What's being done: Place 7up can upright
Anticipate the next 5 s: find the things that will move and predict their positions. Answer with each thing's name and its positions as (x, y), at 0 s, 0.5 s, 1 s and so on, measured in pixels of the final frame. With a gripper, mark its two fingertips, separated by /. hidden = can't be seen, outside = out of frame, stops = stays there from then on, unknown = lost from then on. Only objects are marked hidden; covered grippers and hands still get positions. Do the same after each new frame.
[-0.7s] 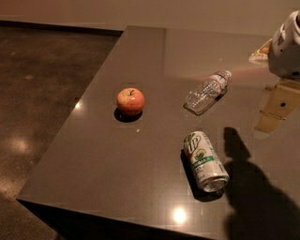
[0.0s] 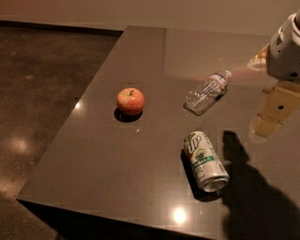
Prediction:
white and green 7up can: (205, 161) (205, 161) (205, 161) (205, 161) (205, 161) (205, 161) (205, 161) (204, 163) (204, 165) (207, 159) (212, 143)
robot gripper with yellow fingers: (255, 140)/(249, 66) (241, 146)/(247, 73) (223, 149)/(243, 84) (203, 151)/(239, 96) (189, 154)/(238, 110) (177, 158)/(236, 123) (166, 159)/(232, 136) (175, 161)/(216, 146) (180, 158)/(207, 146) (183, 149)/(207, 137) (190, 133)/(210, 121)

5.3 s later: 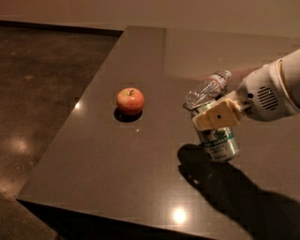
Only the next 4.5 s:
white and green 7up can: (215, 132) (216, 126) (213, 122) (211, 119) (211, 120) (210, 127) (209, 135) (208, 138) (206, 140) (205, 142)
robot gripper with yellow fingers: (195, 123)/(213, 110) (202, 117)/(217, 103) (204, 114)/(220, 100) (204, 117)/(220, 95) (204, 125)/(219, 95) (203, 134)/(218, 103) (202, 141)/(216, 110) (200, 145)/(215, 113) (198, 148)/(213, 115) (199, 163)/(215, 109)

